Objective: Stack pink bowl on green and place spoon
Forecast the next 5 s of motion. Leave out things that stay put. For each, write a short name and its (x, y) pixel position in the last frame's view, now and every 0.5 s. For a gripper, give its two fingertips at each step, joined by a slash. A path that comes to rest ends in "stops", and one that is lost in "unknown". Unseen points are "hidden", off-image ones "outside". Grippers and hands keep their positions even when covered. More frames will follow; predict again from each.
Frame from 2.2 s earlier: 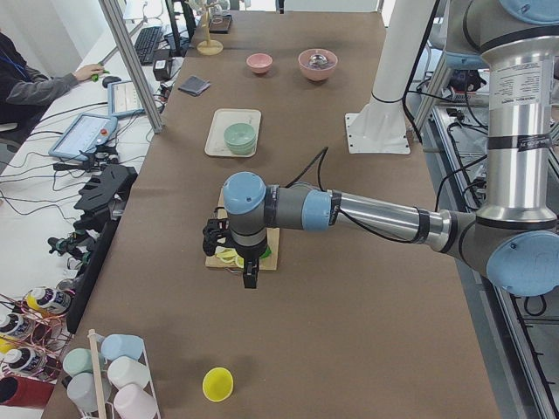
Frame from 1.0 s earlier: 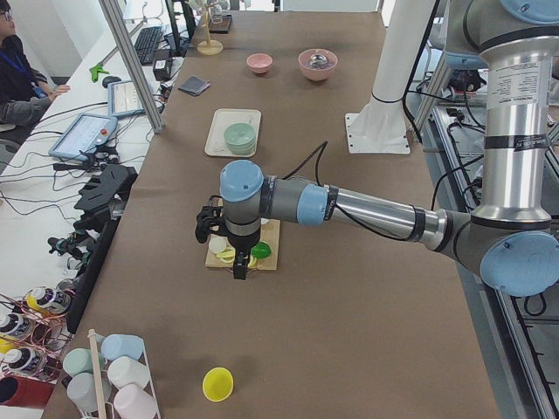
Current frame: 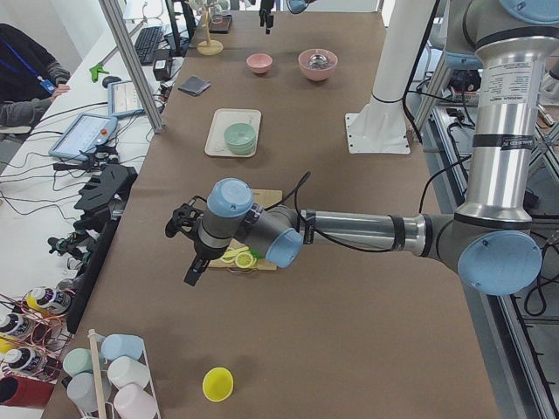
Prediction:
small pink bowl: (259, 64) (259, 64) (259, 64) (259, 64) (259, 65) (256, 68) (243, 79) (238, 95) (237, 114) (237, 121) (237, 127)
robot's right gripper: (268, 38)/(262, 31) (265, 50)/(260, 43) (260, 55)/(257, 48) (260, 59)/(258, 52) (260, 59)/(259, 56) (256, 58)/(255, 57) (243, 66)/(243, 66) (239, 85)/(239, 84) (241, 104)/(241, 104) (242, 115)/(242, 115) (242, 119)/(242, 118)

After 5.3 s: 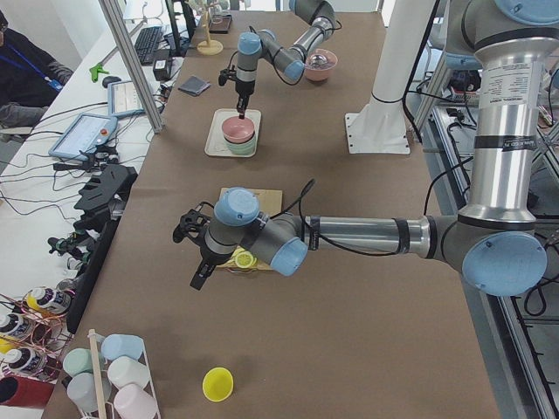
robot's left gripper: (198, 284)/(215, 258) (198, 284)/(215, 258) (198, 284)/(215, 258) (199, 283)/(215, 258) (200, 282)/(216, 257) (209, 265)/(221, 240) (223, 225)/(232, 205) (233, 220)/(241, 201) (236, 223)/(243, 207) (239, 221)/(242, 214) (240, 221)/(243, 215)
robot's right gripper: (243, 120)/(243, 120) (245, 123)/(246, 122) (246, 123)/(246, 122) (244, 123)/(244, 122) (240, 124)/(243, 116) (233, 109)/(236, 98) (233, 83)/(233, 72) (236, 52)/(235, 43) (242, 38)/(240, 29) (246, 33)/(244, 24) (248, 32)/(246, 24)

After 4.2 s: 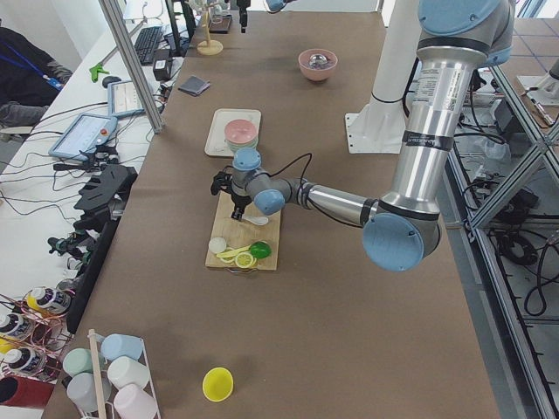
white spoon: (252, 219) (252, 219) (252, 219) (252, 212) (248, 177) (245, 150) (243, 144) (240, 137) (238, 132) (237, 134) hidden
robot's left gripper: (237, 222)/(242, 210) (239, 221)/(242, 214) (240, 221)/(243, 215) (242, 216)/(244, 213) (239, 194)/(241, 191) (233, 145)/(234, 142) (233, 129)/(233, 126) (229, 128)/(230, 125) (229, 129)/(230, 126) (231, 131)/(232, 117) (225, 150)/(231, 132)
robot's right gripper: (244, 34)/(242, 26) (247, 33)/(245, 24) (248, 32)/(247, 24) (250, 32)/(248, 24) (263, 27)/(260, 18) (274, 23)/(271, 14) (270, 17)/(268, 8) stops

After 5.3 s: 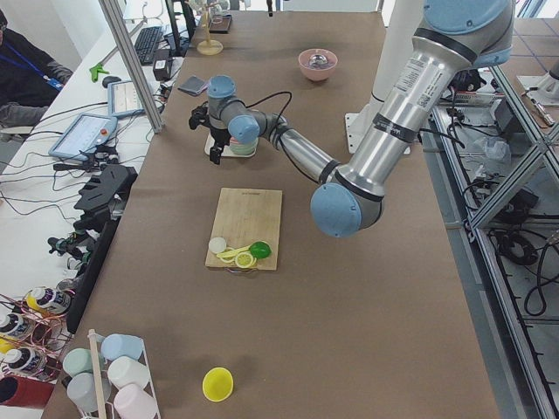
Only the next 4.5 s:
robot's left gripper: (214, 169)/(224, 152) (195, 219)/(214, 200) (213, 289)/(231, 263) (231, 320)/(245, 290) (241, 332)/(253, 299) (243, 322)/(254, 289) (246, 316)/(257, 284) stops
robot's right gripper: (272, 17)/(271, 8) (273, 17)/(272, 8) (273, 17)/(271, 8) (273, 16)/(272, 7) (283, 11)/(283, 2) (288, 12)/(288, 4) stops

